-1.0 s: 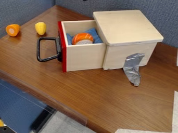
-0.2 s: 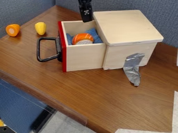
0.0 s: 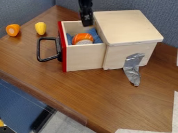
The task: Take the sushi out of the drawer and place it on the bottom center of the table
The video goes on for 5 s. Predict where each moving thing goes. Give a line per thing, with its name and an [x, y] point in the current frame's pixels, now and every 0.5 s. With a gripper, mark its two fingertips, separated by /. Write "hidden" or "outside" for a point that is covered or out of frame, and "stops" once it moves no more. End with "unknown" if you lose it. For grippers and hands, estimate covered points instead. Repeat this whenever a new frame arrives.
salmon sushi toy: [83, 40] [83, 40] [83, 40] [83, 40] [83, 41] [84, 29] [85, 19] [82, 39] [80, 59] [77, 78] [75, 84]
black robot gripper: [88, 26]/[86, 18] [90, 32]/[87, 24] [90, 37]/[87, 29] [87, 43]/[85, 34] [85, 48]/[83, 38] [84, 34]/[83, 28] [84, 26]/[83, 20] [81, 46]/[81, 40] [77, 66]/[79, 60] [74, 86]/[77, 80] [72, 92]/[76, 84]

